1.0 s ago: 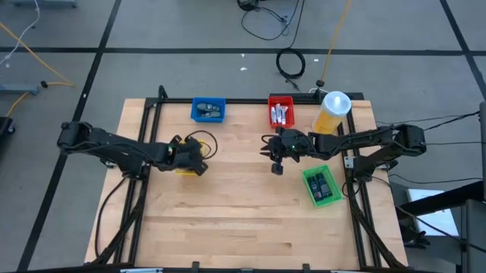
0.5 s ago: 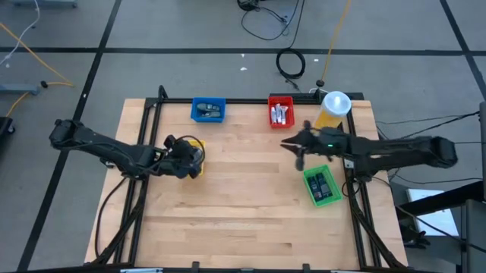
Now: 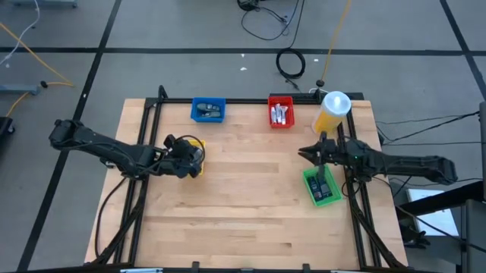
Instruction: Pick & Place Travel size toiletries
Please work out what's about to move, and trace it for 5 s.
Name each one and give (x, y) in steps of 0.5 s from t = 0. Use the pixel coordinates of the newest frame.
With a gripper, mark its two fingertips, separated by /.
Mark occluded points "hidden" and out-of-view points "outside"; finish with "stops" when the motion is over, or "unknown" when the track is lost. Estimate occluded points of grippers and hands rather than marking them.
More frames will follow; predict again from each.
robot's left gripper: (198, 148)/(198, 149) (198, 149)/(198, 149) (198, 149)/(198, 149) (200, 150)/(200, 150) (206, 151)/(206, 152) (197, 158)/(197, 158) (184, 158)/(184, 158) (187, 150)/(187, 151) (190, 168)/(190, 168) stops
robot's right gripper: (300, 152)/(300, 149) (301, 161)/(300, 159) (307, 154)/(307, 154) (304, 158)/(304, 158) stops

